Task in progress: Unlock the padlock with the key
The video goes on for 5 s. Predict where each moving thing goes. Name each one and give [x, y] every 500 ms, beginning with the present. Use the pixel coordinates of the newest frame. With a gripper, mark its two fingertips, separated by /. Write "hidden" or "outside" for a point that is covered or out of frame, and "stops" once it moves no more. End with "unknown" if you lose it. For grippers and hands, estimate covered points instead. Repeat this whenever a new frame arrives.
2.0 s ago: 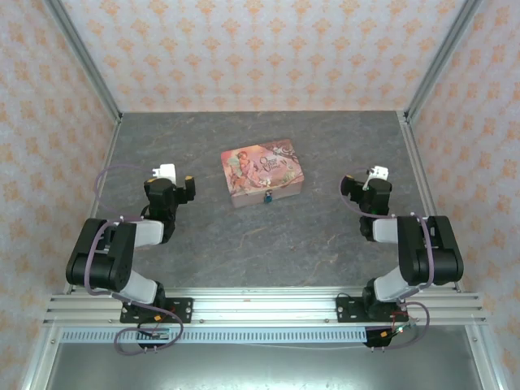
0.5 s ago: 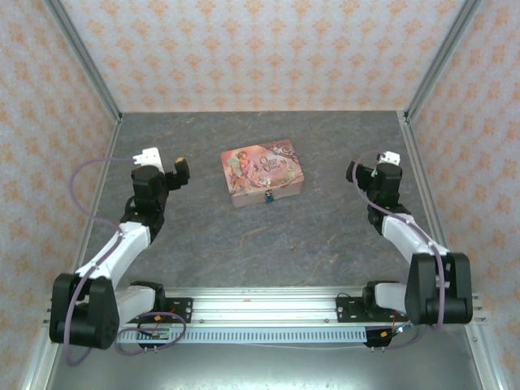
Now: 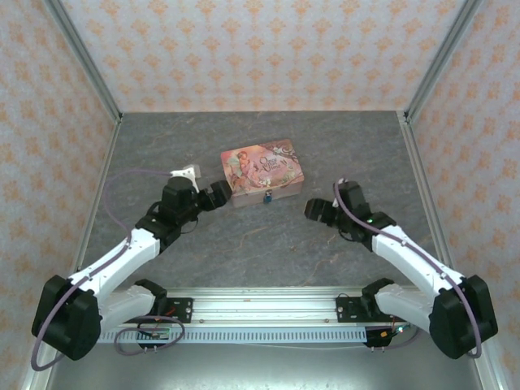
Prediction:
small metal key: [293, 248] hidden hidden hidden hidden hidden hidden [259, 190] [258, 191] stops
robot's left gripper: [206, 191]/[227, 185] [225, 204]/[245, 197] [225, 200]/[246, 193] [226, 201]/[248, 195] [228, 200]/[249, 193] [226, 194]/[247, 186] [238, 193]/[248, 176] [252, 197]/[253, 177] [256, 199]/[256, 179] [256, 197]/[256, 181] [256, 197]/[256, 183]
robot's right gripper: [311, 207]/[332, 213] [293, 245]/[309, 247] [288, 247]/[300, 248] [295, 248]/[300, 248] [300, 248]/[301, 248] [296, 241]/[296, 241] [285, 210]/[285, 210] [267, 190]/[267, 190] [256, 189]/[256, 189] stops

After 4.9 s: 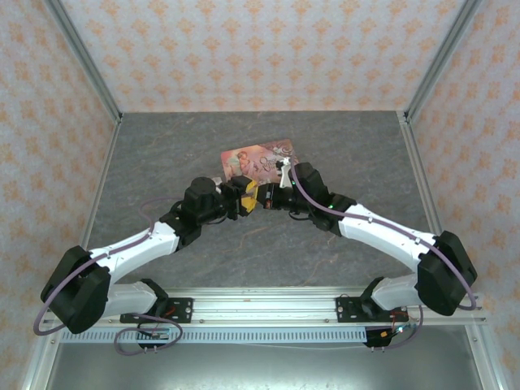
small metal key: [255, 193] [256, 192] [256, 192] [257, 193] hidden hidden [252, 158] [252, 158] [252, 159] [270, 177] [290, 193]
robot's left gripper: [256, 197]/[256, 183] [256, 196]/[255, 185] [255, 195]/[255, 189] [255, 193]/[255, 193] [247, 166]/[247, 165] [250, 147]/[250, 147] [252, 146]/[252, 146] [252, 146]/[252, 146] [251, 150]/[252, 149] [224, 161]/[236, 157] [240, 201]/[259, 194]
robot's right gripper: [256, 192]/[256, 192] [256, 191]/[256, 191] [257, 191]/[257, 191] [258, 192]/[259, 193] [267, 183]/[273, 185] [263, 168]/[265, 168] [252, 161]/[253, 161] [251, 159]/[252, 160] [253, 162]/[253, 162] [274, 181]/[274, 181] [295, 202]/[295, 202]

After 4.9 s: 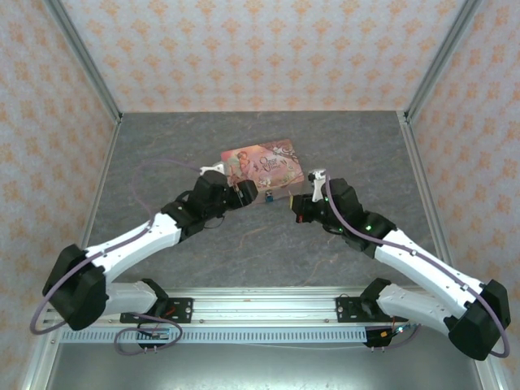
robot's left gripper: [236, 193]/[254, 187] [246, 207]/[265, 200] [233, 196]/[251, 187] [236, 198]/[254, 191] [244, 207]/[262, 205] [243, 204]/[261, 205] [247, 203]/[261, 205] [250, 204]/[260, 205] stops
robot's right gripper: [293, 198]/[293, 198] [290, 198]/[290, 198] [278, 164]/[278, 164] [278, 169]/[279, 169] [273, 179]/[273, 179] stops

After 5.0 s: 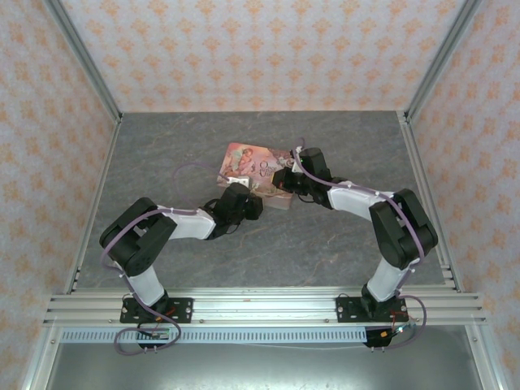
small metal key: hidden hidden [283, 211] [275, 214] [272, 211] [271, 211] [270, 210] [269, 208] stops
robot's left gripper: [253, 202]/[260, 202] [258, 203]/[263, 202] [262, 208]/[266, 206] [264, 209]/[267, 206] [264, 209]/[267, 207] [264, 210]/[267, 207] [263, 208]/[266, 206] [262, 206]/[265, 203] [261, 204]/[264, 201] stops
robot's right gripper: [272, 179]/[272, 179] [288, 188]/[288, 188] [285, 219]/[285, 219] [280, 219]/[280, 219] [276, 215]/[276, 215] [275, 215]/[275, 215] [274, 214]/[274, 214] [272, 210]/[272, 210] [270, 207]/[270, 207] [269, 202]/[270, 202] [269, 201]/[269, 201]

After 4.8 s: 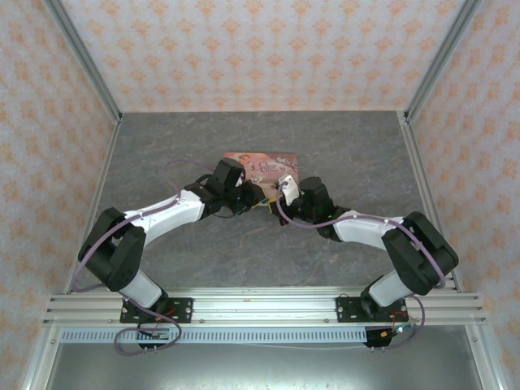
robot's left gripper: [262, 201]/[265, 199] [262, 203]/[267, 198] [260, 210]/[268, 203] [252, 212]/[258, 204] [258, 209]/[262, 202] [260, 209]/[264, 203] [259, 207]/[262, 200] [258, 205]/[261, 199] [260, 201]/[261, 200] stops
robot's right gripper: [269, 201]/[269, 201] [270, 205]/[270, 205] [270, 213]/[270, 212] [268, 212]/[268, 212] [265, 209]/[265, 209] [264, 208]/[264, 208] [264, 207]/[264, 207] [263, 207]/[263, 207] [263, 204]/[265, 205] [274, 202]/[282, 202] [275, 214]/[285, 203]

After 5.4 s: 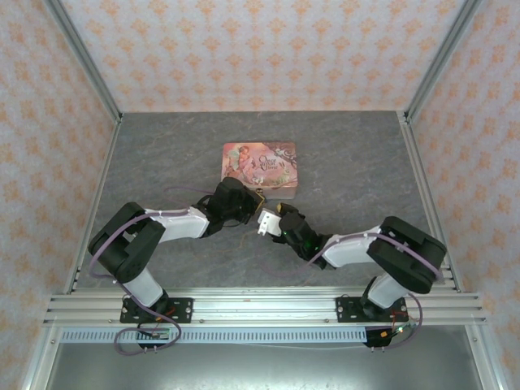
small metal key: [264, 205] hidden hidden hidden hidden hidden [264, 203] [262, 206] [257, 204] [253, 201] [258, 201]
robot's left gripper: [261, 200]/[262, 200] [262, 201]/[262, 200] [261, 200]/[261, 200] [261, 199]/[261, 199] [261, 198]/[261, 198] [259, 199]/[262, 195] [247, 203]/[255, 191] [211, 198]/[228, 178] [208, 180]/[228, 164] [212, 186]/[230, 171] [217, 195]/[233, 182]
robot's right gripper: [273, 218]/[279, 206] [266, 210]/[271, 201] [266, 204]/[268, 199] [267, 202]/[267, 202] [267, 201]/[267, 201] [266, 201]/[266, 201] [265, 205]/[265, 205] [261, 211]/[261, 211] [269, 207]/[276, 211] [268, 200]/[280, 203] [271, 179]/[282, 181]

